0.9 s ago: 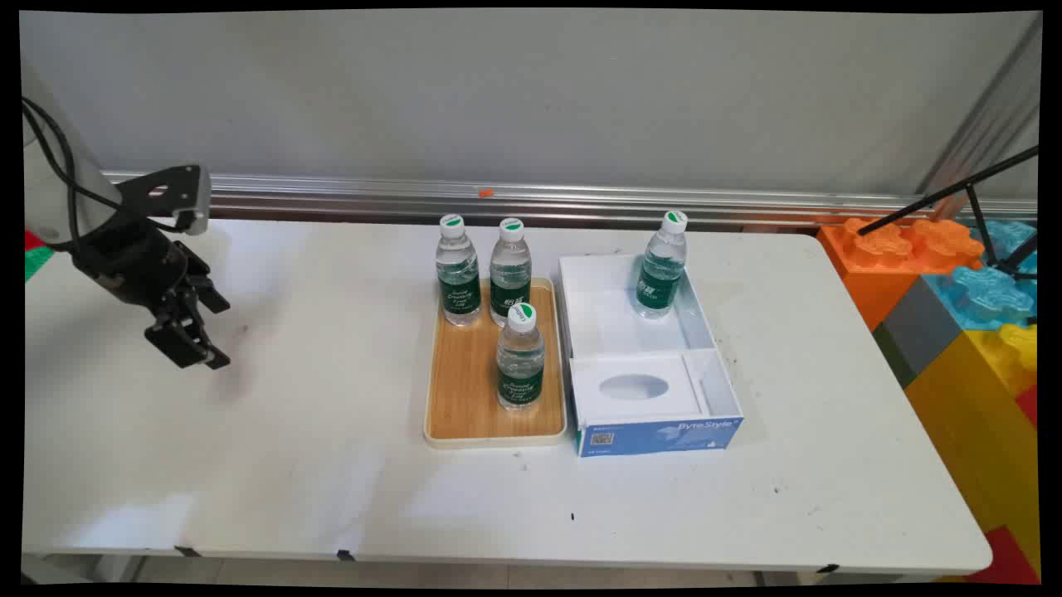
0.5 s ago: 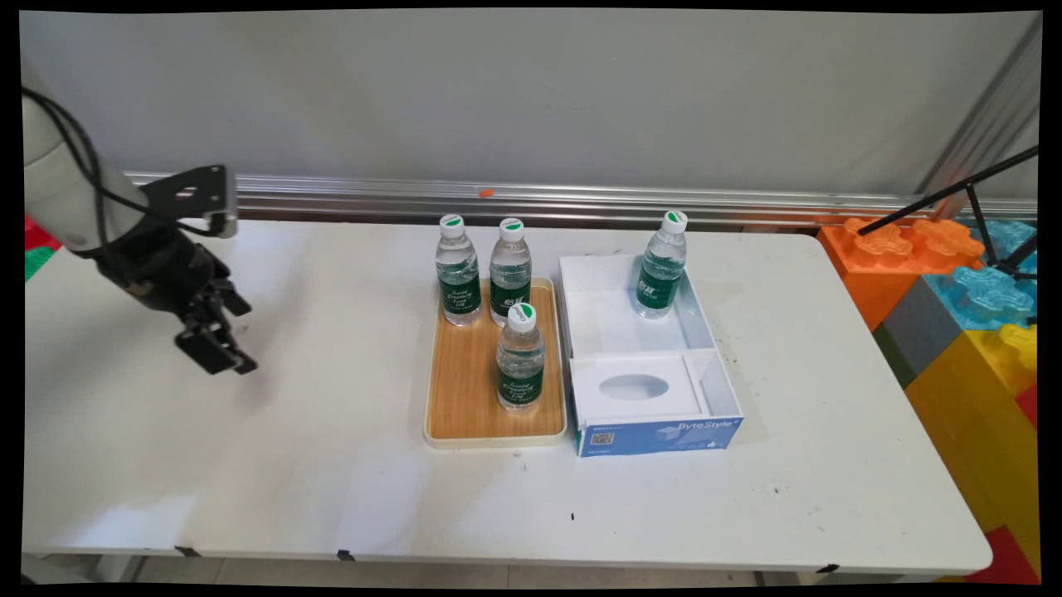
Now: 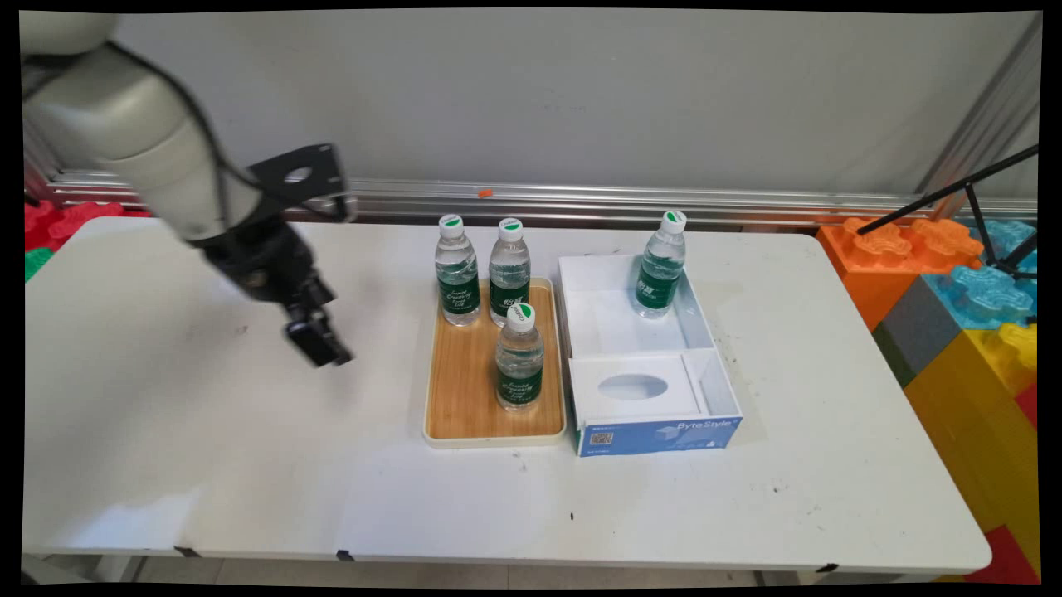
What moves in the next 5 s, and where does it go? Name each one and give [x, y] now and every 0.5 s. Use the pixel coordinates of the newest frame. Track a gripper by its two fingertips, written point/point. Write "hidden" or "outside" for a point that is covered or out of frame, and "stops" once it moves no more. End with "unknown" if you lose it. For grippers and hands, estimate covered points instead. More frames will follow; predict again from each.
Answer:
clear water bottle with green label: [660, 267] [660, 267] [660, 267] [660, 267] [660, 267] [660, 267] [660, 267] [668, 268] [671, 263] [684, 220] [669, 178]
black two-finger gripper: [345, 360]/[329, 300] [451, 304]/[430, 253] [550, 261]/[525, 220] [609, 256]/[586, 219] [649, 270]/[629, 235] [671, 284]/[651, 248] [684, 290]/[665, 253] [689, 289]/[674, 256] [691, 283]/[678, 253] [711, 240]/[696, 213] [698, 195]/[683, 166]

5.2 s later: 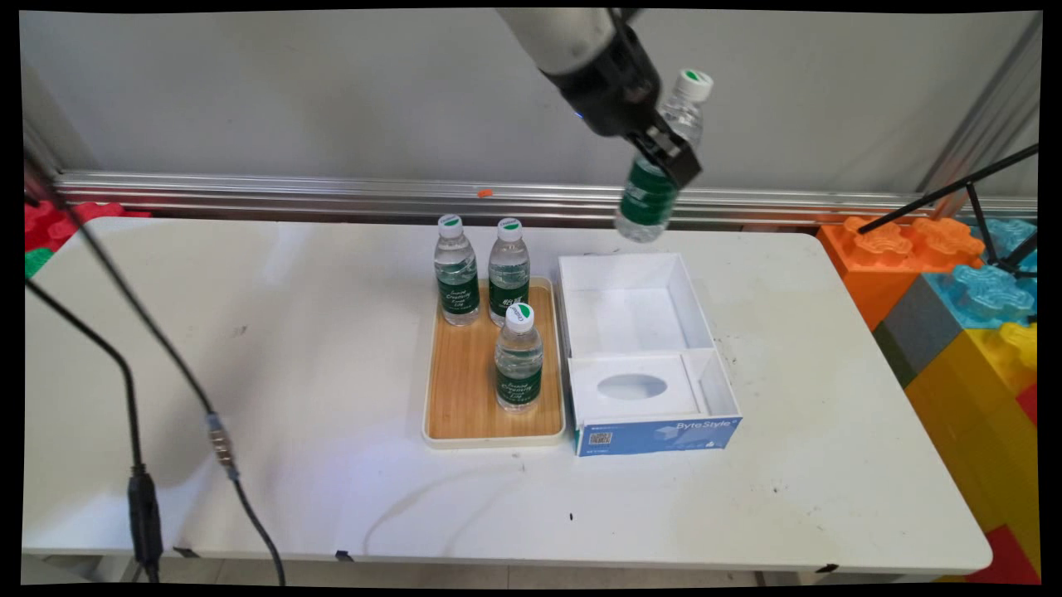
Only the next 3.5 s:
clear water bottle with green label: [662, 161] [558, 153] [438, 184] [423, 254] [426, 288] [431, 320] [442, 335] [453, 348]
black two-finger gripper: [692, 177]/[677, 148] [581, 178]/[568, 144] [458, 207]/[455, 169] [435, 274]/[434, 236] [437, 307]/[436, 268] [441, 338]/[440, 298] [447, 354]/[449, 313] [453, 368]/[458, 327]

